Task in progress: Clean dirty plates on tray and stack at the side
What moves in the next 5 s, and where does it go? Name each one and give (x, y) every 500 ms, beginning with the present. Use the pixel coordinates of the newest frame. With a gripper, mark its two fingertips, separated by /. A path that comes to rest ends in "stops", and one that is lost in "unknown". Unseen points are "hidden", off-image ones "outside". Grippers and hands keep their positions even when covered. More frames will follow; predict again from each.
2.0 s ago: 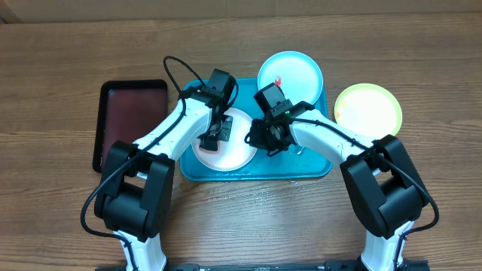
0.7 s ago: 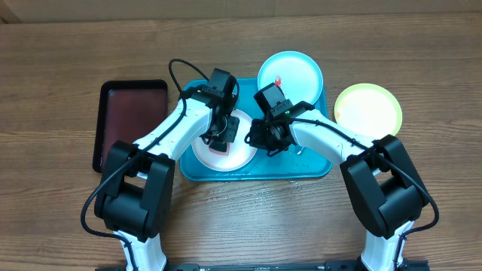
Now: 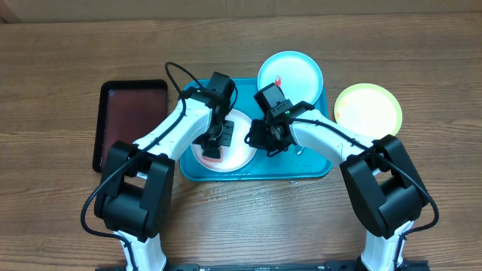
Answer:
pink and dark green sponge: (212, 154) (212, 139) (213, 140) (214, 140) (200, 151) (220, 151) (211, 139) (205, 156) (229, 144) (205, 143) (205, 154)
robot's left gripper: (216, 142)/(216, 142) (212, 126)/(213, 126) (215, 145)/(216, 145) (224, 128)/(224, 128) (199, 140)/(199, 140) (227, 142)/(228, 142) (210, 126)/(211, 127) (211, 147)/(212, 147) (232, 130)/(232, 130) (200, 131)/(200, 131) (214, 146)/(214, 146)

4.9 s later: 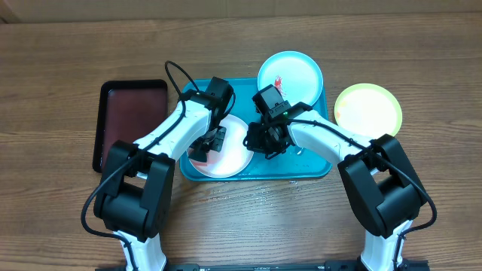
white plate: (220, 146) (221, 145) (235, 139) (249, 133) (260, 123) (264, 97) (267, 92) (266, 96) (259, 119) (288, 109) (324, 99)
pink and dark green sponge: (199, 157) (228, 143) (213, 130) (198, 117) (186, 108) (187, 114) stops
robot's left gripper: (204, 147)/(204, 147) (230, 129)/(230, 129) (189, 98)/(190, 98) (184, 93)/(184, 93) (186, 96)/(186, 96) (187, 102)/(187, 102) stops
robot's right gripper: (255, 147)/(255, 147) (255, 147)/(255, 147) (255, 147)/(255, 147) (270, 144)/(270, 144) (293, 125)/(293, 124) (297, 107)/(297, 107) (295, 105)/(295, 105) (296, 105)/(296, 105) (288, 119)/(288, 119) (308, 118)/(308, 118) (396, 107)/(396, 107)

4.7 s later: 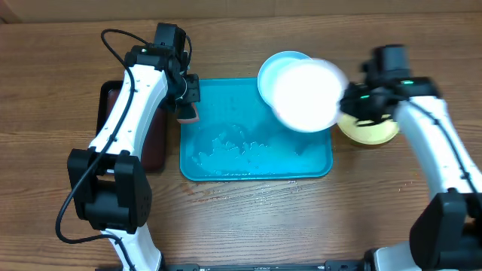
white plate: (310, 96) (334, 102) (358, 108) (368, 111) stops
light blue plate: (290, 82) (290, 82) (290, 82) (290, 82) (289, 85) (274, 113) (261, 131) (263, 129) (261, 129) (256, 127) (247, 123)
robot's right gripper: (348, 105)/(348, 105) (399, 119)/(399, 119) (390, 122)/(397, 128) (331, 90)/(338, 95) (310, 107)/(314, 109) (300, 136)/(301, 136) (287, 123)/(299, 122) (295, 126)/(299, 125) (290, 125)/(295, 124) (291, 122)/(291, 122) (278, 134)/(278, 134)

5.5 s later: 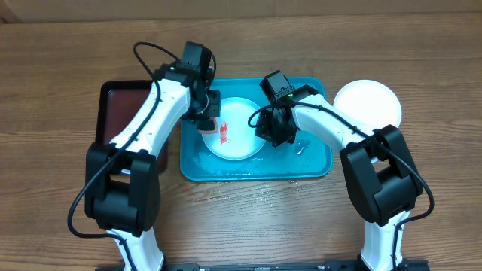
light blue plate: (234, 129) (232, 131) (228, 135) (223, 140) (222, 141) stops
pink and dark green sponge: (208, 126) (211, 139) (213, 142) (208, 142) (207, 149) (213, 145) (214, 145) (214, 150) (212, 150) (213, 149) (220, 146)
robot's left gripper: (209, 114)/(209, 114) (214, 128)/(214, 128) (215, 130)/(216, 130) (211, 130)/(211, 130) (209, 136)/(209, 136) (220, 136)/(220, 136) (212, 132)/(212, 132) (220, 143)/(220, 143) (209, 133)/(209, 133) (221, 149)/(222, 149) (210, 131)/(211, 131)
robot's right gripper: (268, 138)/(268, 138) (267, 140)/(267, 140) (263, 143)/(263, 143) (257, 148)/(257, 148) stops

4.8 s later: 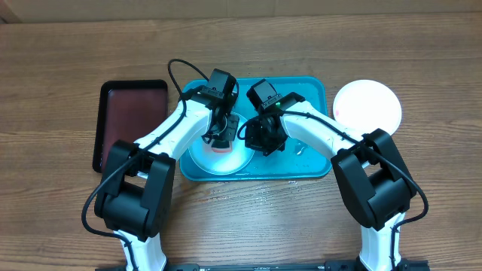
light blue plate: (221, 143) (221, 143) (221, 143) (221, 143) (221, 143) (221, 143) (221, 144) (221, 144) (221, 144) (241, 136) (278, 117)
pink and dark green sponge: (221, 145) (219, 150) (223, 143) (207, 147) (224, 149) (214, 140) (214, 160) (223, 135) (209, 121) (202, 116) (202, 119)
robot's left gripper: (222, 132)/(222, 132) (207, 145)/(207, 145) (229, 128)/(230, 128) (203, 133)/(203, 133) (230, 143)/(231, 143) (211, 128)/(211, 128) (219, 149)/(219, 149) (218, 121)/(218, 121) (196, 120)/(196, 120) (198, 101)/(199, 101) (202, 107)/(203, 107)
robot's right gripper: (256, 148)/(256, 148) (256, 148)/(256, 148) (256, 148)/(256, 148) (256, 148)/(256, 148) (256, 148)/(256, 148) (256, 148)/(256, 148) (256, 148)/(256, 148) (256, 148)/(256, 148) (256, 148)/(256, 148) (276, 147)/(276, 147) (316, 118)/(316, 118)

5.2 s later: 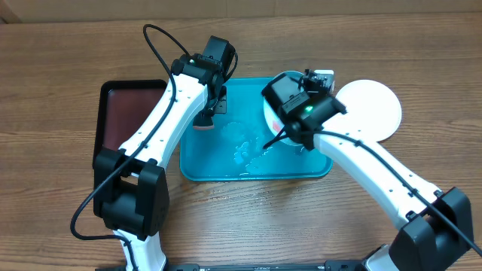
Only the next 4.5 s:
light blue plate: (294, 108) (298, 95) (310, 86) (337, 84) (363, 81) (371, 111) (367, 110) stops
pink and dark green sponge: (203, 121) (205, 121) (206, 120) (206, 120) (207, 120) (209, 121) (180, 113) (135, 121) (139, 143) (138, 136)
robot's left gripper: (202, 108)/(203, 108) (204, 109)/(205, 109) (205, 108)/(205, 108) (206, 109)/(206, 109) (206, 108)/(206, 108) (207, 108)/(208, 108) (177, 100)/(177, 100) (130, 110)/(130, 110) (129, 133)/(142, 130) (109, 113)/(132, 108)
robot's right gripper: (325, 115)/(325, 115) (323, 107)/(323, 107) (326, 102)/(327, 102) (321, 112)/(321, 112) (392, 104)/(392, 104) (399, 129)/(402, 132) (368, 120)/(382, 133) (320, 118)/(344, 129) (313, 121)/(339, 131) (315, 107)/(348, 117)

